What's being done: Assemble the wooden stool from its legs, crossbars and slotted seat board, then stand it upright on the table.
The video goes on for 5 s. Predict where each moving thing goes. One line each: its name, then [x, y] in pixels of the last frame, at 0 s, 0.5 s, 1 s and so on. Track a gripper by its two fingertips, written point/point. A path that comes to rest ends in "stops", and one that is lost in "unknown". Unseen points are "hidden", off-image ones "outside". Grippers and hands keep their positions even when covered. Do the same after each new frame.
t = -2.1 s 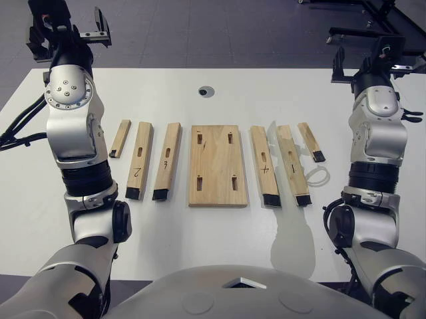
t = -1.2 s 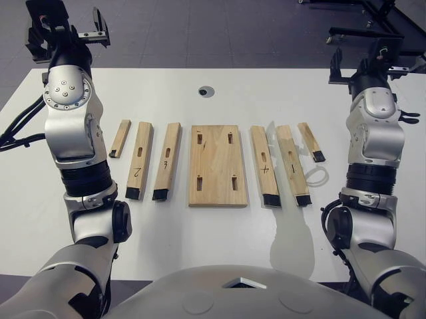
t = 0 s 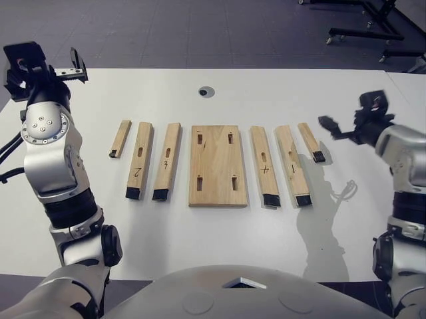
short wooden crossbar: [311, 142] [311, 142] [311, 142] [311, 141] [317, 48] [225, 42] [201, 45] [199, 47] [199, 51] [198, 55] [172, 62]
left gripper: [9, 58]/[73, 48] [13, 58]/[78, 49] [13, 58]/[78, 49] [12, 54]/[77, 44] [38, 20]/[114, 18] [155, 2]/[208, 0] [169, 11]/[214, 2] [181, 19]/[207, 11] [182, 23]/[203, 18] [184, 27]/[199, 25] [160, 34]/[172, 33]
right gripper: [319, 118]/[363, 101] [299, 147]/[331, 135] [302, 148]/[320, 142] [307, 146]/[319, 142] [313, 57]/[329, 52] [226, 57]/[237, 45] [205, 60]/[217, 50] [202, 63]/[214, 53] [203, 64]/[220, 49] [203, 65]/[225, 46] [228, 53]/[256, 36]

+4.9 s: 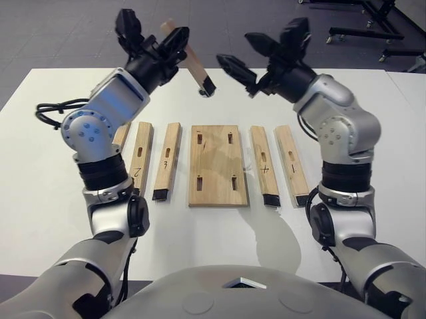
short wooden crossbar: [189, 58] [119, 78] [113, 102] [118, 117] [124, 133] [128, 136] stops
left gripper: [176, 29]/[188, 28] [109, 55]/[122, 55] [99, 81]/[112, 80] [105, 100]/[116, 97] [111, 118]/[121, 115] [119, 128]/[130, 124] [124, 145]/[138, 143] [117, 137]/[141, 136] [99, 103]/[134, 101] [80, 68]/[127, 66] [71, 48]/[125, 46]
right gripper: [216, 55]/[245, 35] [263, 50]/[291, 44] [265, 72]/[295, 66] [260, 76]/[290, 69] [255, 80]/[285, 73] [253, 80]/[282, 74] stops

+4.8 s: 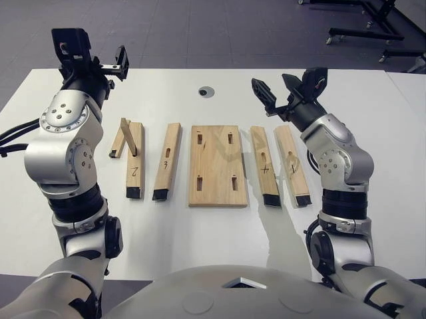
short wooden crossbar: [128, 137] [128, 137] [128, 137] [128, 138] [128, 136] [129, 136] [128, 137] [122, 120] [116, 49] [149, 33] [182, 17]
wooden leg marked 2: [135, 160] [135, 160] [135, 160] [135, 160] [135, 159] [136, 159] [135, 159] [133, 144] [136, 79] [179, 67] [222, 56]
left gripper: [69, 47]/[122, 45] [75, 48]/[128, 47] [73, 39]/[130, 38] [89, 86]/[131, 84] [25, 31]/[94, 28] [88, 132]/[133, 131] [117, 172]/[145, 171] [120, 156]/[140, 156] [122, 100]/[142, 99] [159, 91]/[176, 95] [196, 82]/[209, 90]
right gripper: [252, 78]/[282, 74] [251, 79]/[281, 74] [250, 80]/[280, 76] [249, 81]/[278, 76] [260, 83]/[290, 80] [261, 85]/[291, 82] [260, 85]/[291, 82] [260, 83]/[290, 80] [262, 69]/[289, 68] [259, 35]/[265, 41] [256, 0]/[241, 15]

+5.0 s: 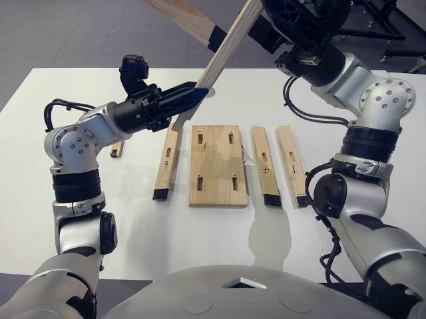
short wooden crossbar: [182, 17] [181, 21] [181, 25] [180, 29] [196, 27] [235, 15] [242, 37] [228, 75] [223, 81] [223, 79] [229, 52]
wooden leg marked 2: [222, 56] [223, 61] [226, 62] [228, 61] [241, 56] [271, 42] [274, 56] [262, 83] [260, 85] [261, 81] [269, 64]
left gripper: [196, 82]/[209, 90] [199, 87]/[212, 95] [202, 86]/[214, 95] [205, 84]/[216, 94] [196, 88]/[208, 97] [171, 99]/[182, 106] [162, 108]/[174, 114] [165, 115]/[178, 120] [170, 119]/[183, 125] [177, 127]/[191, 135] [190, 144]/[213, 163]
right gripper: [256, 0]/[241, 15] [247, 0]/[232, 11] [241, 0]/[229, 10] [235, 1]/[228, 9] [244, 1]/[239, 7] [272, 0]/[268, 2] [271, 24]/[271, 22] [254, 58]/[257, 52] [250, 65]/[251, 56] [252, 64]/[252, 53] [268, 37]/[267, 29]

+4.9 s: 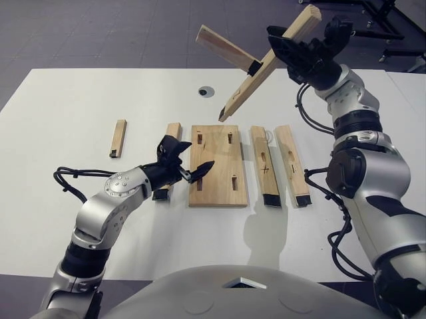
short wooden crossbar: [229, 51] [228, 54] [227, 58] [226, 61] [233, 77] [228, 89] [224, 91] [224, 93] [223, 98] stops
wooden leg marked 2: [269, 64] [268, 67] [266, 70] [265, 73] [268, 83] [263, 92] [259, 93] [260, 94] [259, 98] stops
left gripper: [192, 144]/[214, 161] [185, 148]/[207, 167] [179, 153]/[200, 173] [173, 158]/[193, 179] [166, 144]/[188, 162] [164, 139]/[186, 156] [165, 143]/[187, 159] [167, 145]/[189, 161] [169, 146]/[191, 162] stops
right gripper: [268, 37]/[267, 28] [266, 41]/[265, 32] [265, 45]/[263, 36] [263, 49]/[262, 40] [260, 63]/[263, 55] [252, 76]/[255, 66] [249, 78]/[251, 67] [248, 80]/[250, 69] [246, 84]/[248, 73] stops

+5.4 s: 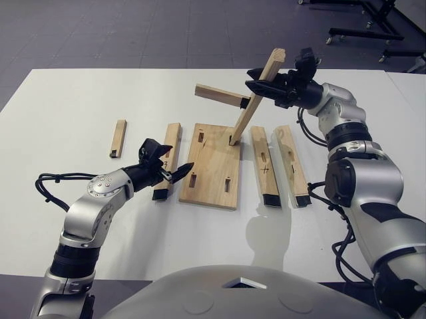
short wooden crossbar: [222, 96] [220, 101] [217, 106] [214, 108] [209, 106] [208, 104] stops
wooden leg marked 2: [257, 97] [254, 101] [251, 105] [247, 108] [241, 107] stops
slotted wooden seat board: [212, 166] [210, 167] [207, 167] [204, 167] [198, 166] stops
left gripper: [172, 147]/[194, 163] [174, 147]/[196, 163] [175, 147]/[197, 164] [176, 148]/[198, 164] [176, 148]/[198, 164] [176, 147]/[198, 164] [177, 146]/[198, 163] [176, 144]/[198, 160] [172, 141]/[194, 158] [167, 138]/[188, 156] [163, 136]/[184, 155]
right gripper: [245, 82]/[247, 72] [241, 89]/[244, 78] [238, 96]/[240, 84] [234, 100]/[236, 88] [227, 99]/[231, 87] [226, 102]/[232, 91] [230, 129]/[239, 115] [238, 128]/[248, 112] [247, 123]/[257, 106] [256, 117]/[266, 101] [264, 113]/[274, 97]

